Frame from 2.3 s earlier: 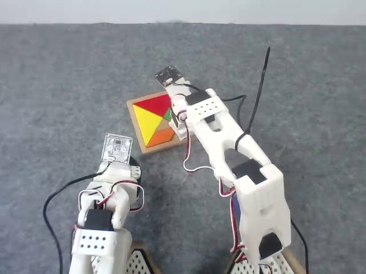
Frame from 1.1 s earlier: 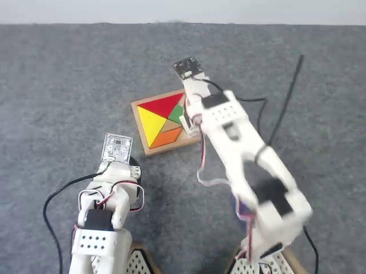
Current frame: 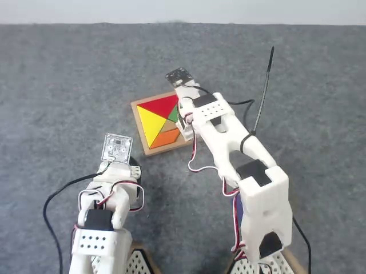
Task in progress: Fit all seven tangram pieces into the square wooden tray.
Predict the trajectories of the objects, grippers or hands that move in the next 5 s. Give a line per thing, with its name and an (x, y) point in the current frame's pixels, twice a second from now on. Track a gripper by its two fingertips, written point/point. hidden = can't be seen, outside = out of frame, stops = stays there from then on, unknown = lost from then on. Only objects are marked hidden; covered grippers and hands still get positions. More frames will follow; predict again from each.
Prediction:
square wooden tray: (168, 121) (167, 122) (167, 122) (168, 121) (174, 117) (183, 111) (187, 122) (192, 126) (192, 126) (192, 125) (193, 124)
large red triangle: (162, 106) (162, 106) (162, 106) (163, 105) (169, 102) (184, 95) (189, 105) stops
large yellow triangle: (151, 124) (149, 124) (149, 124) (151, 124) (158, 119) (167, 107) (170, 116) (174, 124) stops
green square: (179, 115) (178, 117) (178, 117) (180, 115) (185, 111) (195, 107) (199, 121) (205, 122) stops
orange parallelogram: (166, 138) (163, 139) (163, 139) (166, 138) (172, 133) (174, 123) (175, 135) (184, 142) (184, 142) (185, 141) (188, 140)
small light blue triangle: hidden (188, 128) (188, 128) hidden hidden (209, 113) hidden hidden hidden hidden hidden
right gripper: (190, 131)/(201, 125) (198, 129)/(209, 125) (197, 131)/(209, 127) (190, 130)/(201, 125) (197, 126)/(207, 123) (205, 126)/(215, 124) (207, 141)/(218, 138) (213, 140)/(225, 137) (210, 140)/(222, 136) (211, 137)/(223, 133) (216, 133)/(227, 131)

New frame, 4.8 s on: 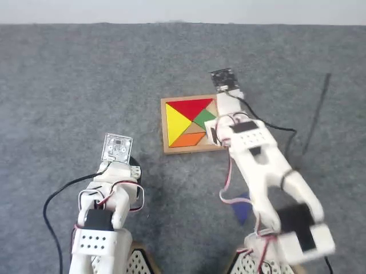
square wooden tray: (193, 124) (194, 123) (195, 123) (196, 122) (198, 121) (199, 120) (187, 127) (184, 128) (184, 126) (185, 124) (190, 119)
large yellow triangle: (176, 123) (177, 124) (178, 124) (179, 124) (181, 124) (182, 124) (170, 124) (167, 124) (166, 124) (168, 122) (174, 118)
green square: (205, 120) (206, 119) (207, 117) (207, 116) (208, 115) (209, 113) (199, 125) hidden hidden hidden (204, 115)
orange parallelogram: (188, 140) (190, 139) (192, 139) (194, 139) (196, 138) (198, 138) (178, 142) (174, 143) (175, 142) (177, 140) (184, 134)
right gripper: (216, 134)/(227, 131) (217, 133)/(227, 130) (217, 132)/(227, 129) (217, 130)/(228, 127) (218, 129)/(228, 125) (218, 127)/(228, 123) (206, 139)/(217, 135) (198, 142)/(209, 137) (196, 140)/(208, 134) (203, 135)/(214, 130) (213, 130)/(224, 127)

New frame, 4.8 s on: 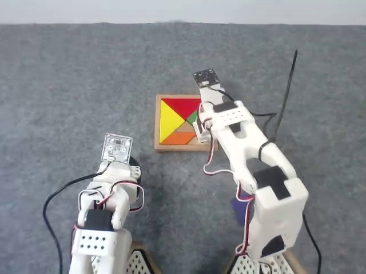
square wooden tray: (186, 123) (195, 117) stops
large red triangle: (185, 106) (193, 101) stops
large yellow triangle: (169, 121) (178, 116) stops
green square: (198, 120) (207, 113) (210, 112) (210, 112) (210, 112) (209, 111) (209, 111) (209, 111) (209, 111) hidden hidden
orange parallelogram: (178, 138) (189, 132) (192, 131) stops
right gripper: (207, 131)/(217, 128) (228, 130)/(240, 129) (219, 132)/(233, 130) (208, 132)/(221, 128) (210, 129)/(222, 126) (210, 129)/(222, 125) (210, 128)/(222, 125) (209, 118)/(221, 114) (209, 111)/(222, 107) (207, 121)/(221, 120) (204, 120)/(218, 121)

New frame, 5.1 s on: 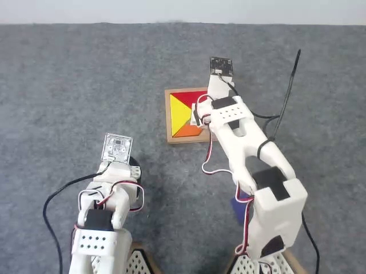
large red triangle: (194, 99) (192, 98) (190, 98) (188, 97) (188, 97) (190, 96) (190, 96) (190, 96) (189, 97) (185, 98) (185, 98)
right gripper: (204, 120)/(218, 122) (204, 113)/(217, 115) (205, 106)/(216, 108) (205, 99)/(216, 100) (206, 99)/(216, 100) (205, 102)/(215, 103) (210, 97)/(220, 97) (209, 100)/(220, 100) (207, 103)/(217, 102) (198, 104)/(209, 102) (208, 115)/(220, 111)

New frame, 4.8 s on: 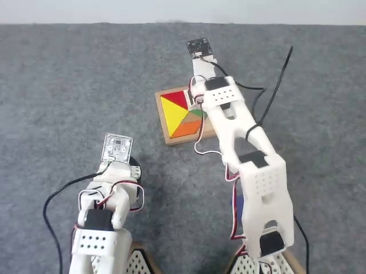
dark purple triangle: (243, 207) (243, 207) (243, 207) hidden hidden (243, 161) (229, 125) (219, 114) (219, 114) (212, 114) (207, 111)
right gripper: (198, 105)/(209, 102) (223, 130)/(236, 125) (240, 187)/(253, 179) (234, 206)/(246, 196) (237, 191)/(248, 183) (235, 152)/(245, 147) (223, 115)/(234, 113) (216, 106)/(227, 107) (218, 104)/(228, 109) (213, 104)/(221, 111) (207, 102)/(216, 109)

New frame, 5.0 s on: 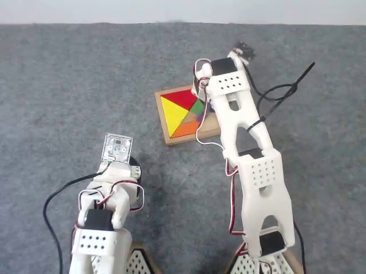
dark purple triangle: (207, 111) (201, 113) (200, 112) (197, 116) (196, 111) (195, 110) (195, 112) (199, 114) (202, 116) (205, 119) (207, 124)
right gripper: (207, 102)/(216, 109) (199, 103)/(209, 108) (195, 104)/(206, 106) (192, 112)/(202, 111) (191, 104)/(202, 104) (189, 104)/(199, 101) (189, 107)/(199, 103) (193, 108)/(204, 105) (198, 109)/(209, 106) (201, 112)/(212, 109) (203, 116)/(213, 114)

